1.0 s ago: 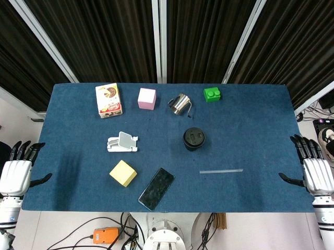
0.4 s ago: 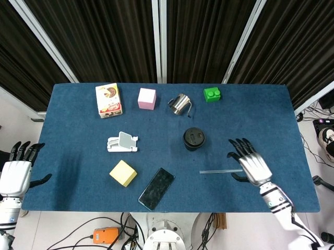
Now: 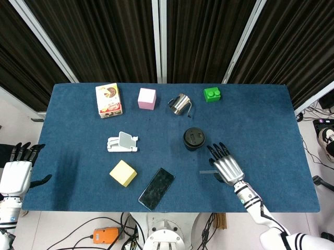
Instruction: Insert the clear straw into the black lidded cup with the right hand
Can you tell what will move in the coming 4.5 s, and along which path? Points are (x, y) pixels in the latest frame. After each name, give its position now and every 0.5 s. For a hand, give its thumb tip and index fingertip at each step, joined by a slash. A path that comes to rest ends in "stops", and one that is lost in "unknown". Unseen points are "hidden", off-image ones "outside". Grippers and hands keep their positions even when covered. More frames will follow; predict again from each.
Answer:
clear straw: (221, 171) (221, 171) (221, 167) (216, 149) (201, 127) (195, 128) (193, 129) (194, 129) (199, 126) (202, 131)
right robot hand: (214, 174)/(210, 162) (211, 173)/(208, 165) (212, 171)/(209, 164) (208, 151)/(208, 146) (198, 128)/(198, 123) (193, 128)/(193, 123) (191, 129)/(191, 124) (192, 129)/(192, 120) (206, 133)/(208, 104) (241, 135)/(246, 105)

